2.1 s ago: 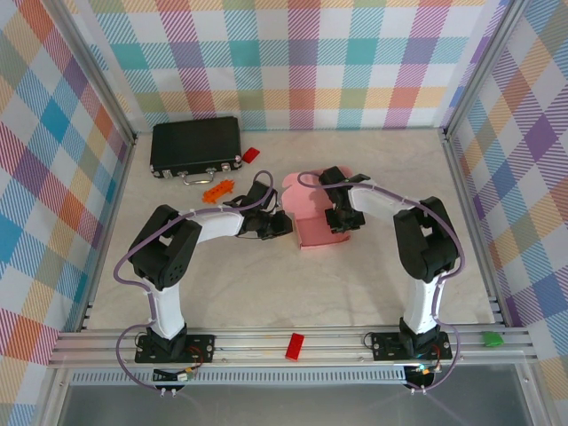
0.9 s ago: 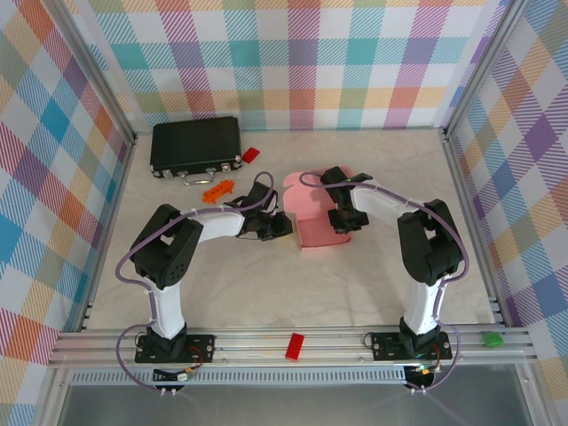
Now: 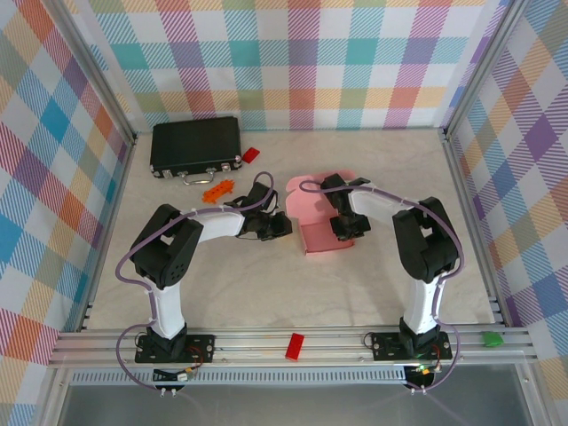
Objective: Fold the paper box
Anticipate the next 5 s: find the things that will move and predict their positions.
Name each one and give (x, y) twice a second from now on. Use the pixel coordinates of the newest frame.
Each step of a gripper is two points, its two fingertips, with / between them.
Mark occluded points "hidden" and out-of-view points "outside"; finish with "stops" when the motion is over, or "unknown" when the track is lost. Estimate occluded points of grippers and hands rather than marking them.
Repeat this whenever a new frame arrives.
pink paper box: (324, 214) (324, 215) (324, 213) (324, 213) (325, 210) (327, 207) (327, 205) (328, 204) (325, 203) (315, 203) (305, 203)
robot's left gripper: (287, 232)/(290, 231) (287, 233)/(290, 232) (286, 233)/(290, 232) (286, 232)/(290, 232) (286, 233)/(290, 232) (286, 233)/(290, 232) (286, 233)/(290, 232) (286, 233)/(290, 232) (286, 233)/(289, 232) (281, 230)/(285, 229) (274, 231)/(278, 231)
robot's right gripper: (349, 238)/(353, 237) (351, 238)/(353, 237) (345, 236)/(354, 234) (345, 225)/(356, 225) (347, 222)/(352, 222) (349, 223)/(352, 222) (350, 221)/(353, 221) (351, 221)/(355, 220) (345, 224)/(354, 223) (336, 225)/(345, 224) (321, 220)/(330, 220)

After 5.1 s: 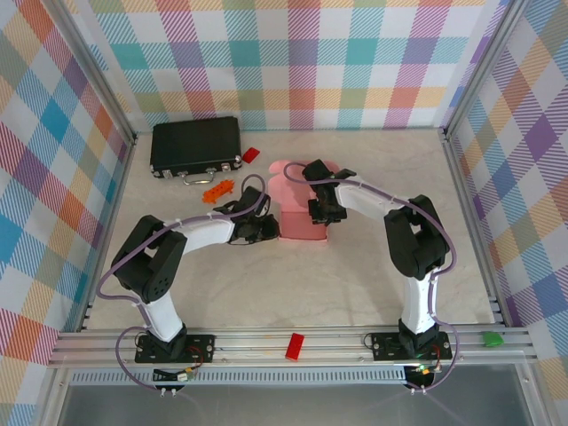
pink paper box: (304, 203) (302, 204) (301, 204) (301, 204) (301, 204) (301, 203) (300, 203) (299, 202) (297, 198) stops
robot's left gripper: (272, 233)/(276, 232) (259, 226)/(264, 225) (248, 183)/(265, 184) (252, 175)/(270, 181) (261, 182)/(273, 186) (266, 184)/(272, 186) (268, 185)/(272, 186) (270, 186)/(271, 186) (267, 180)/(268, 181) stops
robot's right gripper: (318, 220)/(327, 219) (318, 212)/(333, 209) (338, 187)/(354, 185) (334, 180)/(348, 173) (330, 187)/(342, 180) (327, 187)/(334, 182) (327, 188)/(331, 185) (326, 186)/(327, 185) (323, 181)/(324, 181) (320, 183)/(321, 182) (317, 183)/(319, 183)

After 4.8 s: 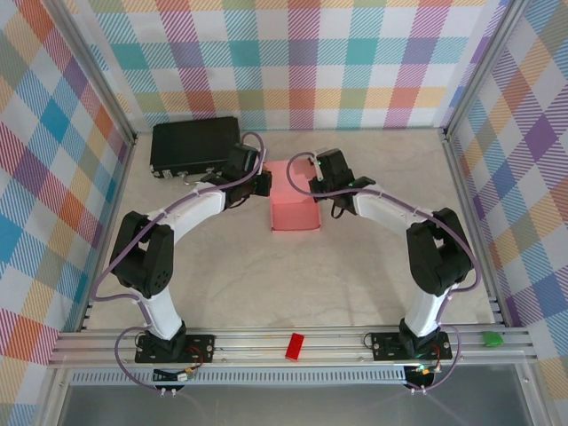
pink paper box: (294, 197) (293, 199) (294, 200) (295, 201) (295, 202) (294, 204) (292, 207) (292, 209) (292, 211) (293, 214) (294, 216)
robot's left gripper: (266, 180)/(268, 180) (265, 182)/(268, 182) (266, 184)/(269, 184) (268, 185)/(270, 185) (270, 187)/(270, 187) (270, 189)/(271, 189) (269, 194)/(272, 194) (269, 198)/(271, 198) (269, 199)/(271, 199) (268, 203)/(271, 202) (268, 208)/(271, 208)
robot's right gripper: (318, 182)/(320, 182) (316, 184)/(318, 183) (317, 186)/(319, 186) (317, 187)/(319, 187) (318, 189)/(320, 189) (318, 193)/(319, 193) (318, 197)/(319, 197) (317, 199)/(318, 199) (317, 200)/(318, 200) stops

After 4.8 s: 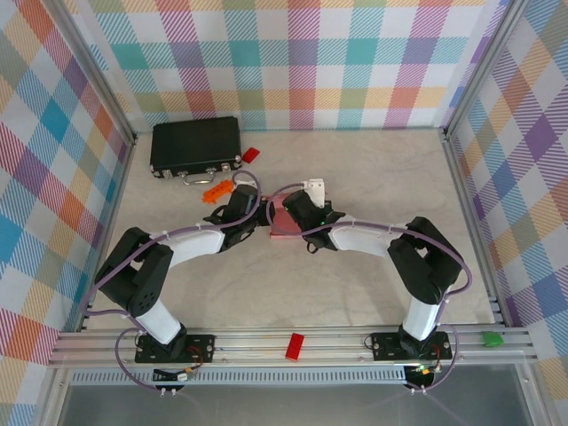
robot's left gripper: (268, 207)/(271, 207) (269, 210)/(270, 209) (270, 211)/(271, 211) (272, 214)/(273, 214) (270, 220)/(273, 220) (270, 220)/(273, 220) (269, 220)/(274, 220) (266, 225)/(274, 225) (261, 227)/(273, 228) (255, 233)/(270, 235) (234, 233)/(251, 235)
robot's right gripper: (314, 203)/(317, 203) (314, 206)/(315, 206) (315, 209)/(318, 209) (314, 214)/(322, 214) (314, 216)/(325, 216) (316, 219)/(327, 219) (315, 222)/(327, 221) (316, 223)/(329, 221) (316, 228)/(334, 226) (316, 237)/(337, 233) (330, 242)/(352, 239)

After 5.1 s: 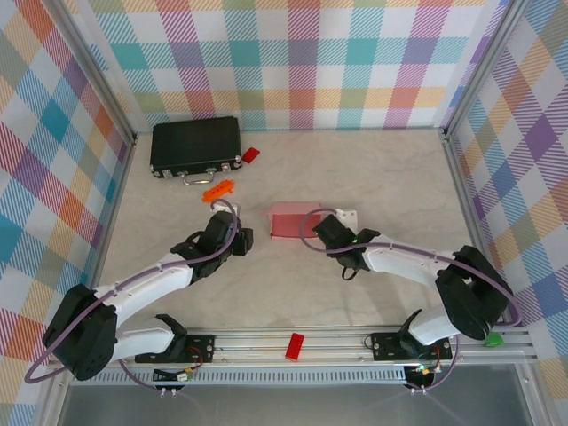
pink paper box: (296, 220) (296, 220) (296, 220) (296, 221) (297, 223) (297, 225) (293, 223) (287, 224) (281, 225) (280, 225) (283, 234)
robot's left gripper: (228, 232)/(246, 232) (222, 194)/(240, 192) (255, 189)/(268, 187) (266, 207)/(275, 205) (269, 220)/(276, 219) (268, 228)/(273, 227) (265, 234)/(270, 232) (264, 245)/(274, 242) (247, 219)/(267, 216) (252, 214)/(272, 215) (259, 229)/(272, 226)
robot's right gripper: (337, 241)/(359, 239) (358, 217)/(380, 220) (327, 184)/(347, 186) (313, 203)/(330, 203) (314, 218)/(331, 218) (314, 222)/(323, 222) (302, 212)/(310, 212) (287, 208)/(297, 205) (308, 193)/(324, 191) (319, 230)/(335, 234) (309, 226)/(322, 232)

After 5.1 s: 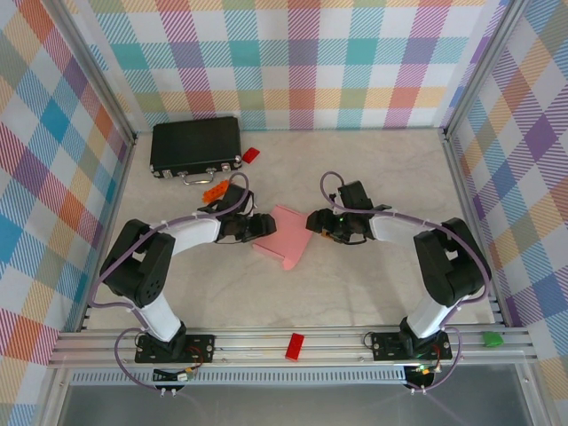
pink paper box: (284, 235) (290, 237) (293, 235) (292, 235) (292, 235) (292, 234) (291, 232) (288, 228) (282, 226) (275, 226) (268, 226)
robot's left gripper: (260, 233)/(273, 229) (268, 235)/(279, 231) (265, 239)/(278, 234) (264, 238)/(274, 234) (267, 237)/(274, 234) (267, 236)/(274, 234) (265, 236)/(274, 233) (265, 235)/(274, 231) (260, 232)/(266, 230) (252, 243)/(258, 240) (244, 242)/(252, 240)
robot's right gripper: (308, 227)/(321, 233) (302, 229)/(314, 236) (295, 220)/(308, 226) (300, 232)/(312, 237) (300, 230)/(310, 235) (298, 229)/(306, 234) (296, 227)/(303, 232) (294, 225)/(301, 230) (284, 215)/(291, 219) (265, 214)/(273, 217) (270, 211)/(279, 213)

